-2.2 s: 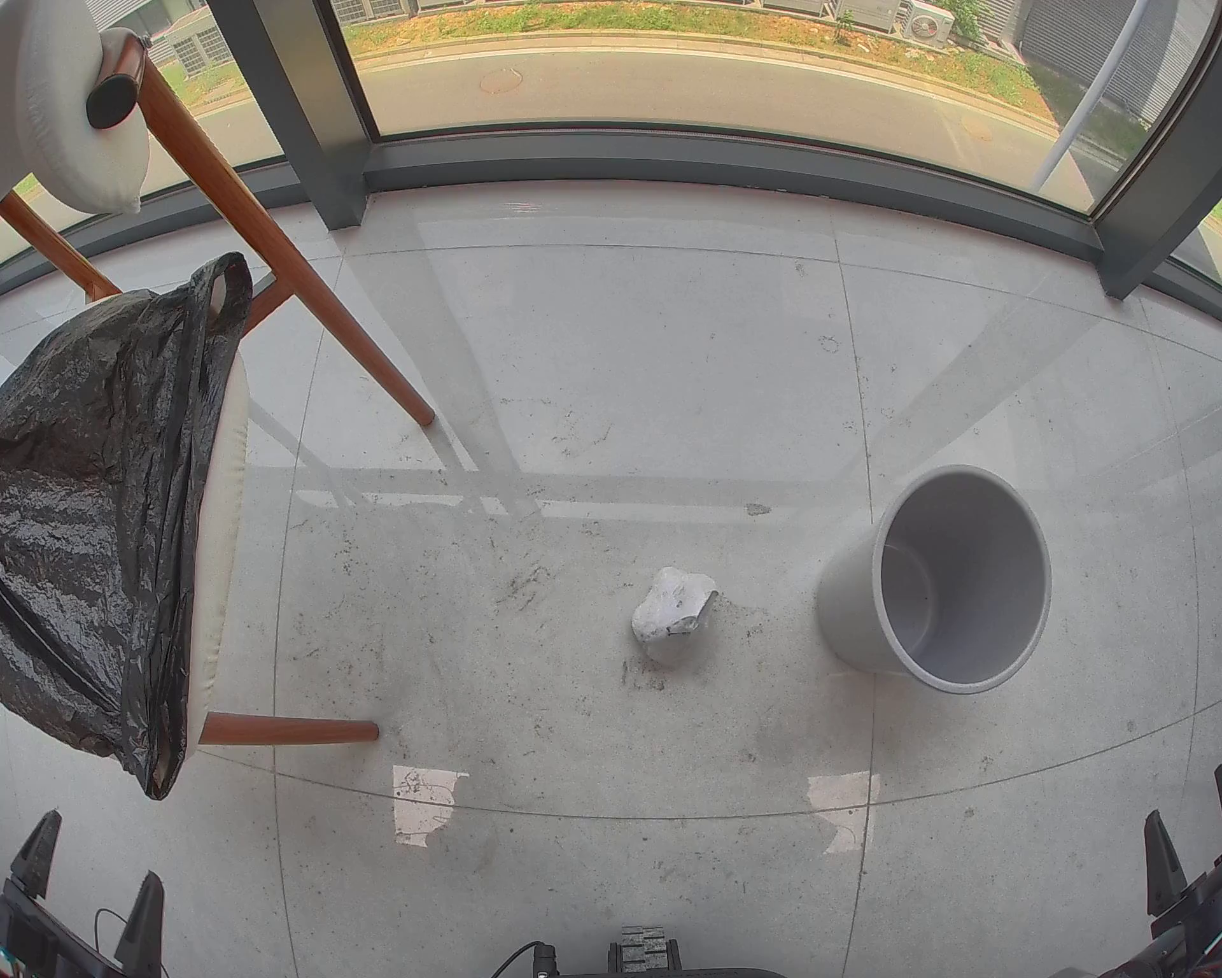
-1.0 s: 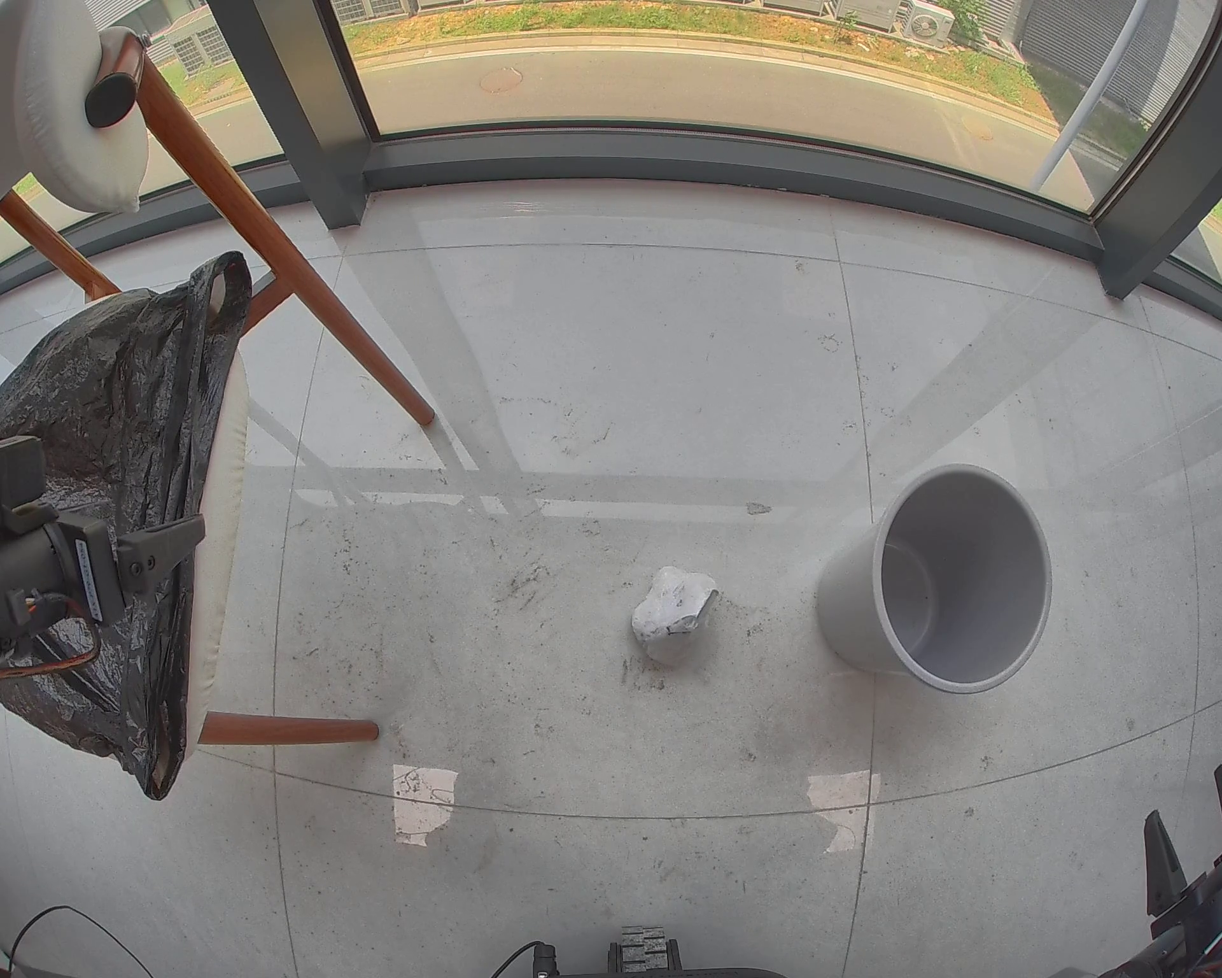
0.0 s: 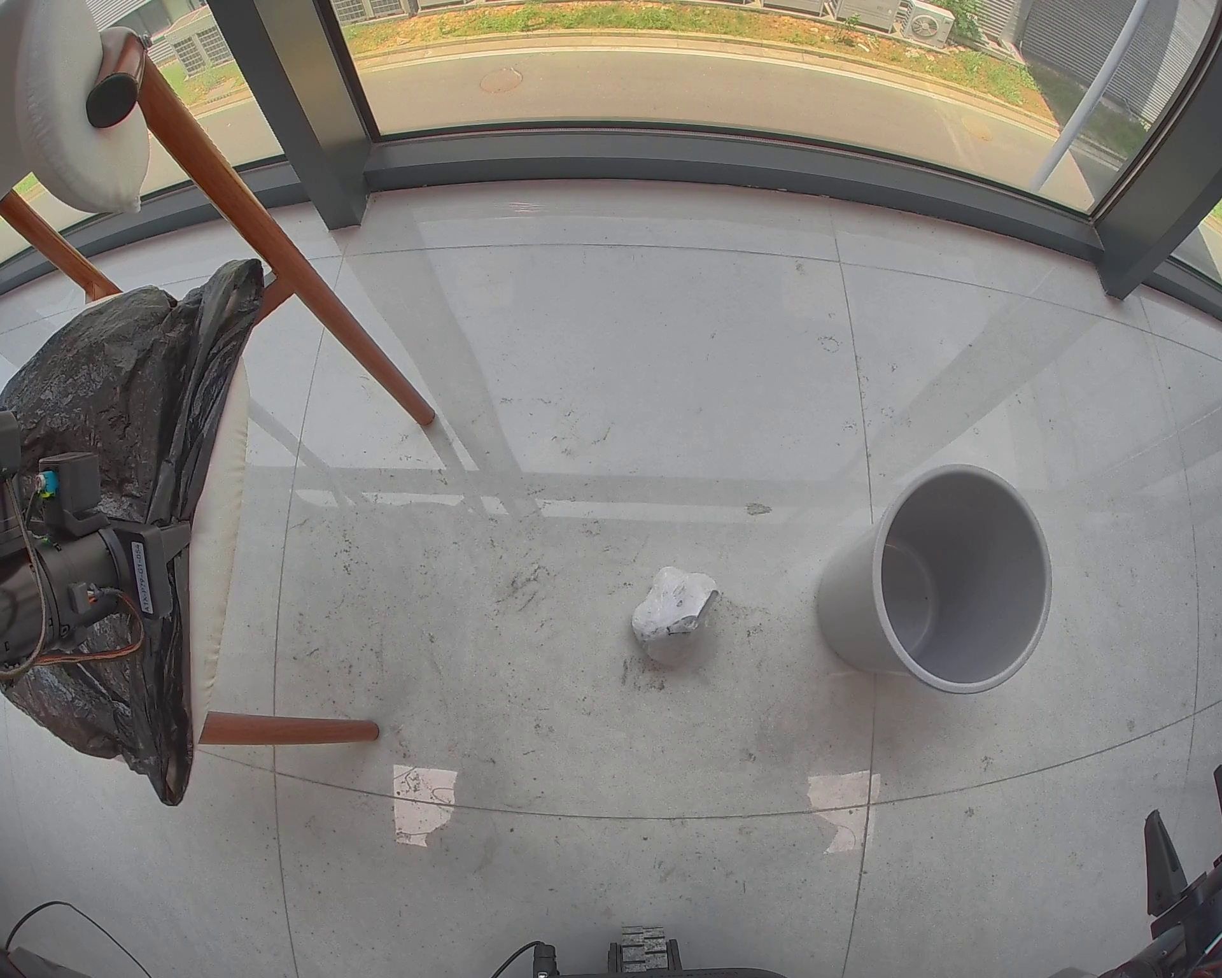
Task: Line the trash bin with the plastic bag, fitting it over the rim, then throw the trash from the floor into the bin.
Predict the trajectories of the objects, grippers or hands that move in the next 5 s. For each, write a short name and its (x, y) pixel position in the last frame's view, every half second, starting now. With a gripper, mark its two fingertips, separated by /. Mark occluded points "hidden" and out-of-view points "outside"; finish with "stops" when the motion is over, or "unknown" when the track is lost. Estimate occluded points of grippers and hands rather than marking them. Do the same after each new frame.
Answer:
black plastic bag: (115, 523) (126, 530) (162, 564) (181, 545) (199, 527) (227, 500) (271, 461) (324, 437) (418, 473) (505, 498) (528, 525)
crumpled white paper: (672, 607) (672, 607) (672, 607) (663, 609) (654, 610) (617, 612) (537, 612) (474, 613) hidden hidden hidden
robot's left gripper: (183, 543)/(194, 544) (182, 524)/(190, 525) (227, 519)/(229, 514) (212, 564)/(204, 560) (205, 581)/(192, 580) (182, 530)/(167, 528) (95, 417)/(69, 411) (209, 402)/(186, 395) (362, 422)/(346, 414) (499, 448)/(491, 443) (547, 501)/(543, 498)

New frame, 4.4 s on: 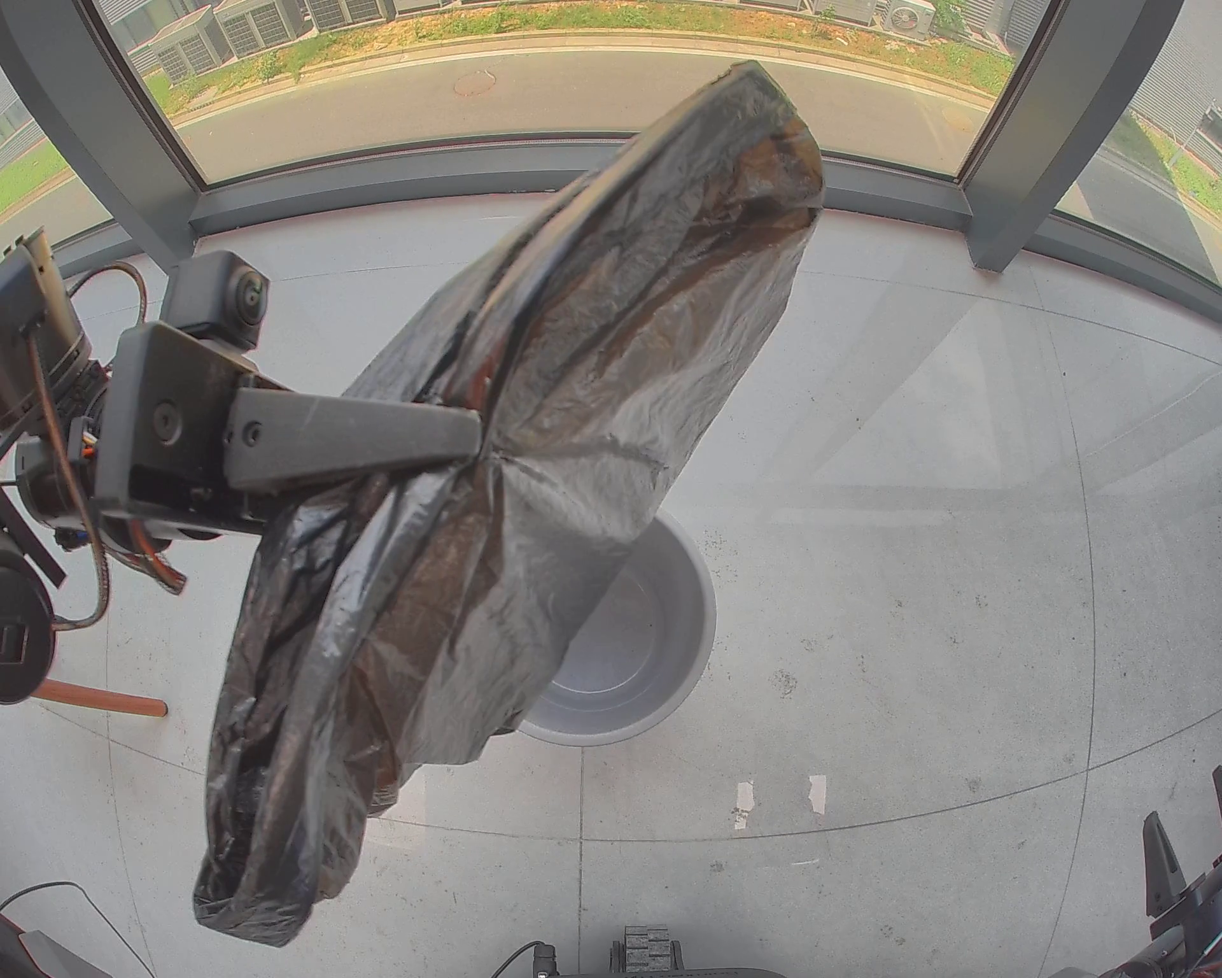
black plastic bag: (500, 493) (524, 519) (541, 543) (535, 554) (588, 615) (601, 647) (609, 643) (610, 638) (603, 632) stops
robot's left gripper: (477, 432)/(469, 426) (541, 497)/(536, 494) (526, 541)/(523, 539) (528, 521)/(529, 519) (628, 623)/(633, 623) (641, 669)/(650, 670) (685, 677)/(695, 680) (663, 701)/(672, 706) (633, 684)/(641, 690) (626, 690)/(634, 696) (626, 692)/(635, 698)
robot's right gripper: (1151, 815)/(1215, 775) (1151, 815)/(1215, 774) (1151, 815)/(1215, 774) (1152, 815)/(1216, 773) (1151, 816)/(1216, 773) (1170, 794)/outside (1183, 729)/(1202, 697) (1065, 501)/(1083, 550) (802, 507)/(893, 573) (742, 587)/(847, 626) (690, 568)/(792, 605)

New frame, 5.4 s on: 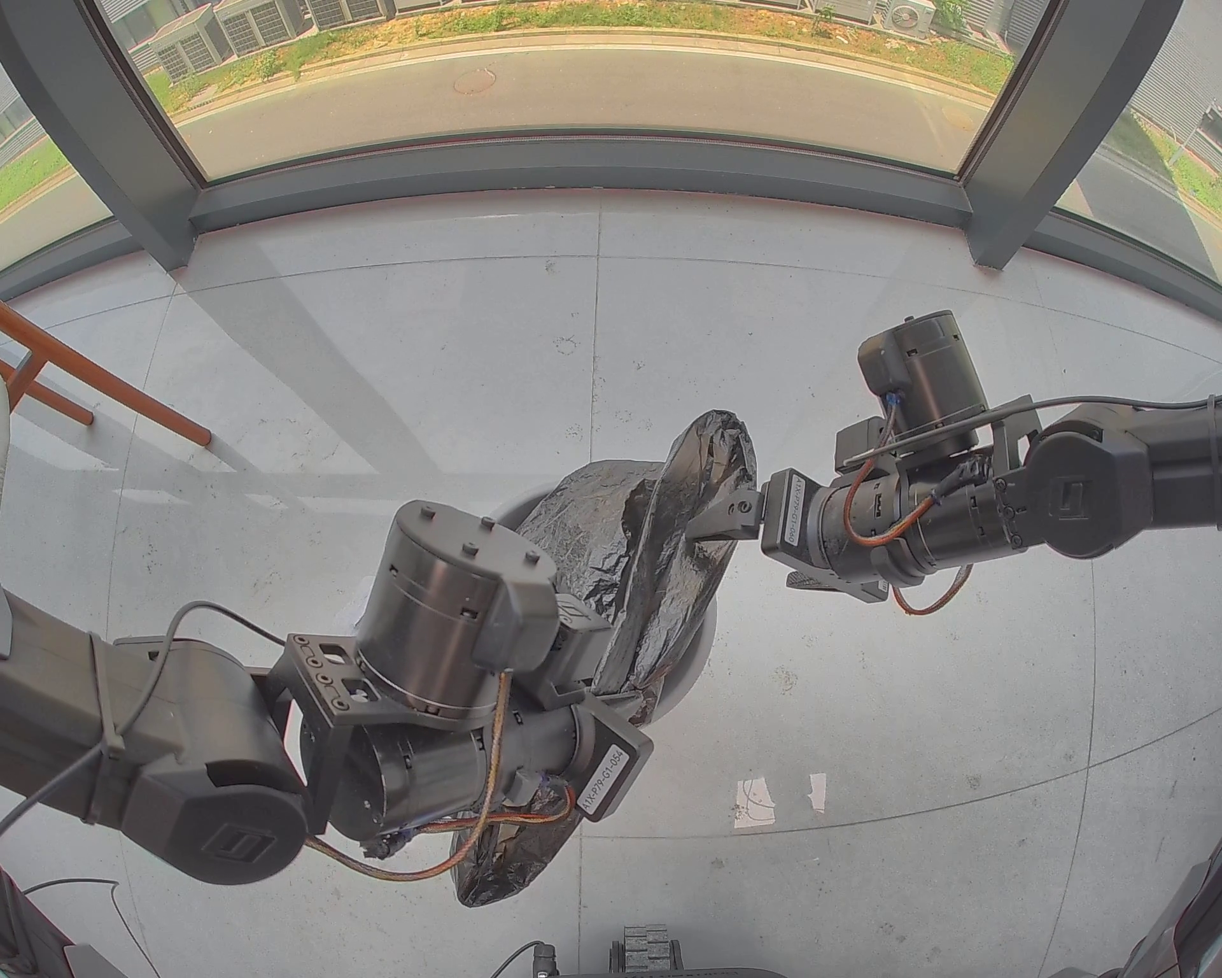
black plastic bag: (601, 634) (600, 640) (600, 641) (606, 633) (610, 627) (608, 627) (607, 627) (609, 610) (614, 573) (612, 569) (604, 583)
robot's left gripper: (625, 696)/(634, 702) (621, 702)/(630, 708) (630, 677)/(638, 683) (591, 645)/(690, 712) (553, 639)/(666, 708) (545, 615)/(652, 670) (576, 623)/(636, 651) (591, 577)/(597, 578) (504, 500)/(509, 501) (470, 478)/(474, 478) (462, 486)/(466, 487)
robot's right gripper: (690, 541)/(788, 583) (682, 580)/(734, 599) (687, 608)/(692, 609) (689, 606)/(693, 607) (692, 604)/(696, 606) (695, 602)/(699, 603) (702, 607)/(707, 609) (721, 592)/(726, 593) (754, 515)/(758, 515) (757, 509)/(761, 510) (739, 528)/(743, 529)

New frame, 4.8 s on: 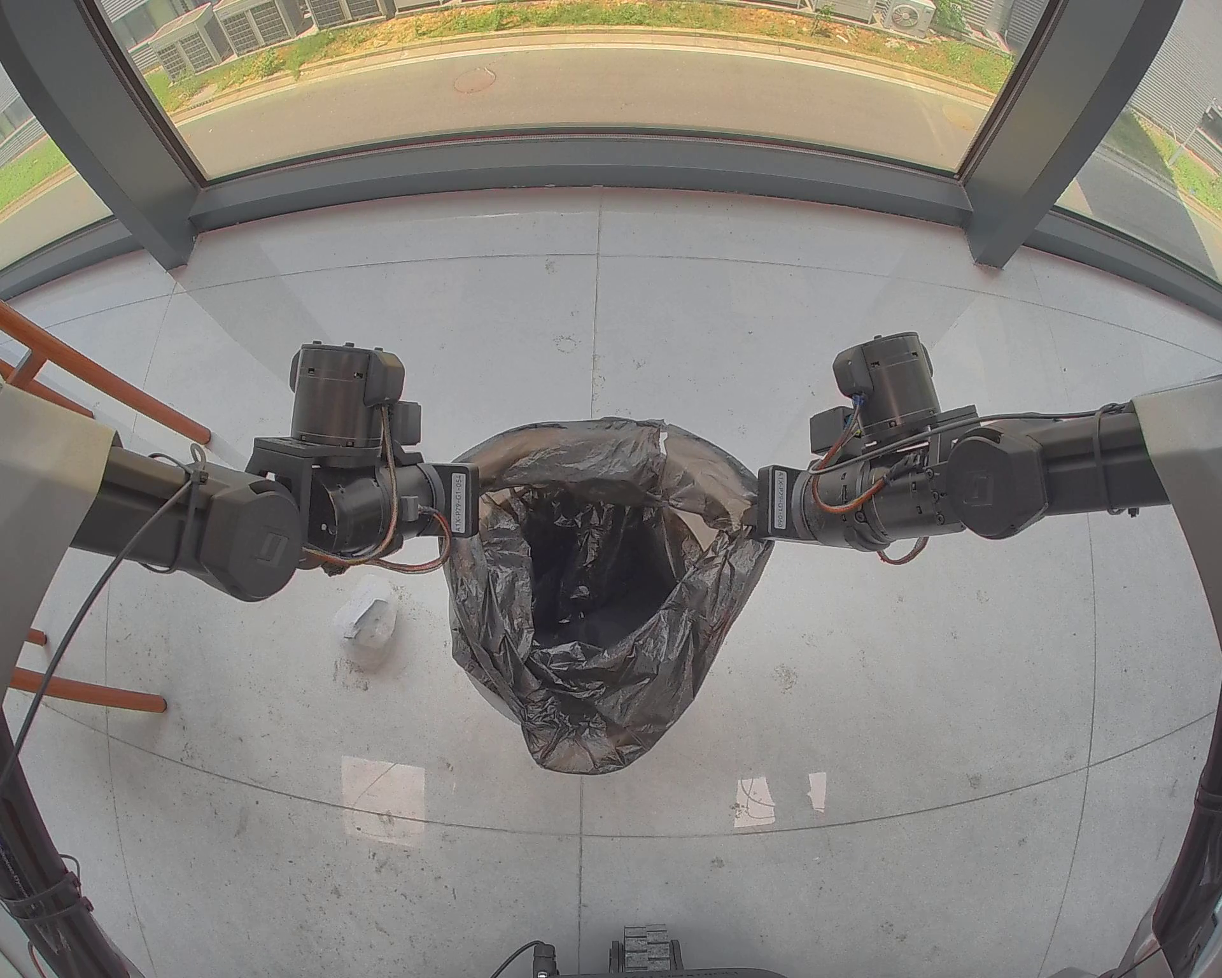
black plastic bag: (605, 583) (603, 583) (601, 586) (606, 599) (614, 609) (615, 609) (610, 608) (597, 604) (585, 601) stops
robot's left gripper: (457, 491)/(461, 491) (472, 495)/(476, 496) (463, 506)/(468, 506) (402, 553)/(494, 570) (487, 611)/(593, 636) (477, 629)/(580, 654) (515, 638)/(519, 639) (404, 616)/(409, 617) (377, 592)/(451, 609) (364, 573)/(462, 592) (355, 560)/(455, 573)
robot's right gripper: (746, 524)/(750, 525) (733, 521)/(743, 523) (741, 611)/(824, 616) (795, 635)/(877, 636) (787, 636)/(871, 636) (785, 638)/(869, 637) (786, 640)/(870, 639) (784, 640)/(868, 639) (750, 646)/(839, 656) (631, 634)/(728, 668) (632, 628)/(656, 637)

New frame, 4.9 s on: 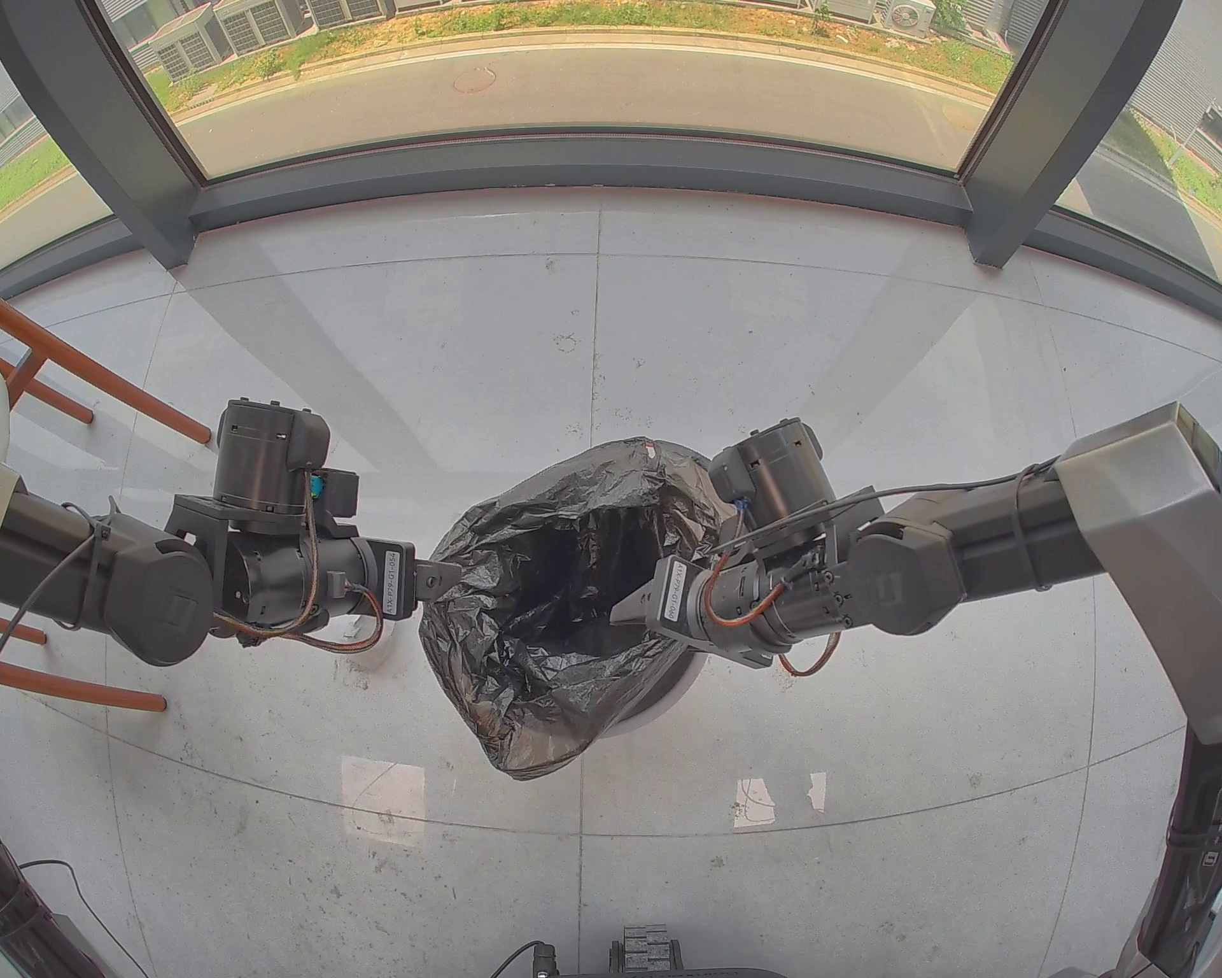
black plastic bag: (578, 600) (591, 605) (599, 609) (591, 608) (612, 605) (685, 605) (737, 612) (747, 617) stops
crumpled white paper: (365, 617) (365, 617) (365, 617) (365, 615) (380, 611) (431, 611) (467, 619) stops
robot's left gripper: (356, 561)/(455, 574) (354, 561)/(454, 574) (351, 568)/(451, 582) (327, 583)/(427, 585) (296, 606)/(392, 597) (293, 621)/(390, 613) (325, 588)/(417, 580) (368, 644)/(459, 653) (410, 635)/(493, 647) (427, 640)/(503, 656) (472, 637)/(478, 638)
robot's right gripper: (616, 623)/(678, 646) (726, 671)/(730, 672) (722, 650)/(794, 666) (819, 605)/(905, 640) (936, 600)/(1006, 643) (944, 595)/(1012, 639) (943, 596)/(1012, 640) (939, 618)/(1008, 658) (930, 615)/(998, 657) (928, 603)/(993, 658) (926, 603)/(992, 658)

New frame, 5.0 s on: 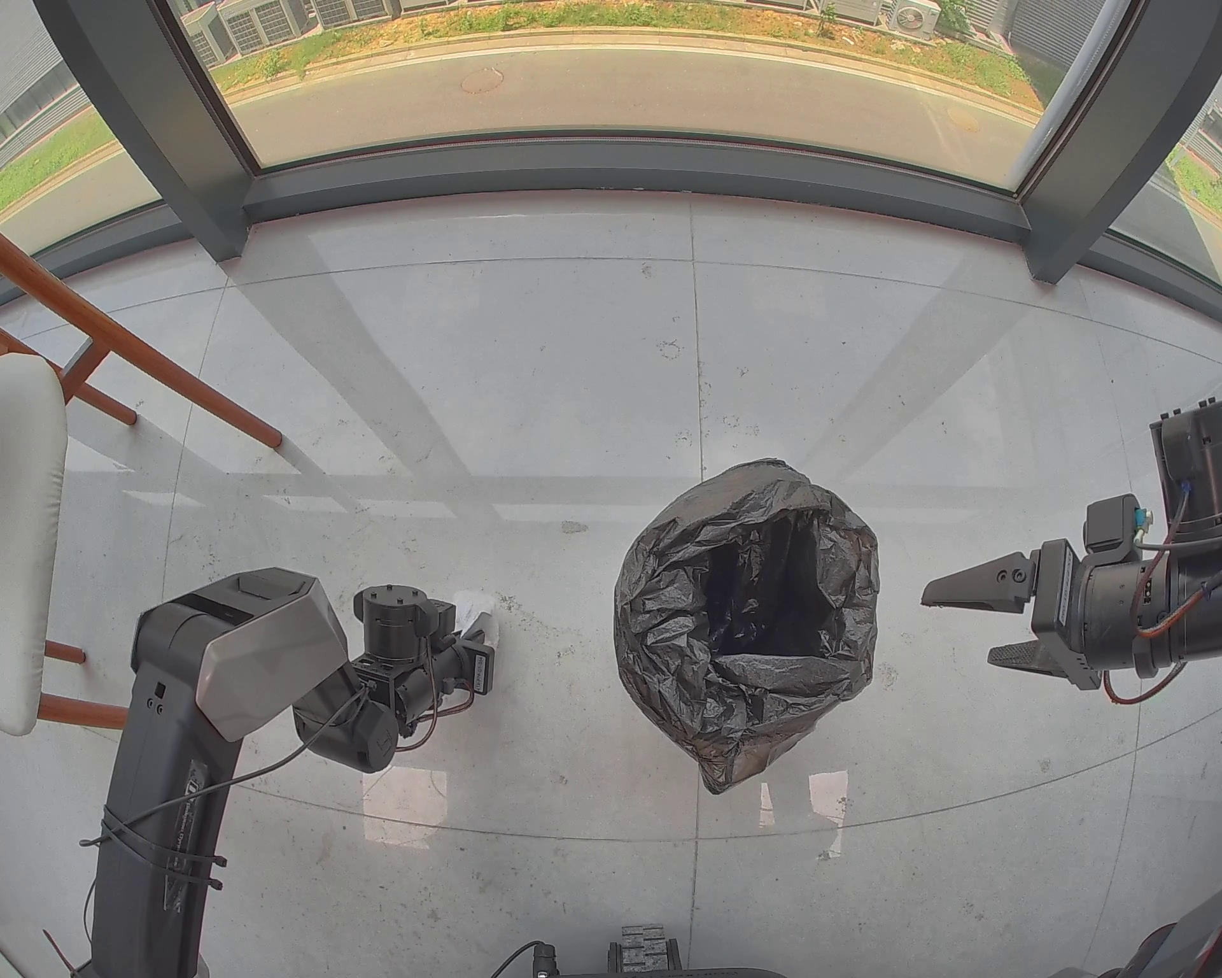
black plastic bag: (747, 617) (747, 617) (746, 612) (745, 605) (703, 576) (661, 546) (653, 541) stops
crumpled white paper: (470, 628) (445, 604) (485, 539) (557, 455) (596, 442) (634, 430) (647, 487) (653, 546) stops
robot's left gripper: (472, 637)/(478, 638) (460, 625)/(466, 627) (423, 531)/(430, 533) (545, 435)/(553, 437) (602, 397)/(610, 399) (633, 404)/(642, 406) (577, 414)/(693, 441) (330, 390)/(454, 383) (35, 586)/(103, 583) (44, 799)/(118, 822) (62, 819)/(140, 848)
robot's right gripper: (926, 603)/(992, 658) (930, 624)/(995, 677) (941, 651)/(1004, 700) (946, 674)/(1009, 719) (950, 671)/(1010, 716) (950, 669)/(1009, 714) (965, 664)/(1023, 711) (1043, 657)/(1085, 707) (1126, 759)/(1167, 745) (1151, 815)/(1209, 776) (1147, 821)/(1213, 773)

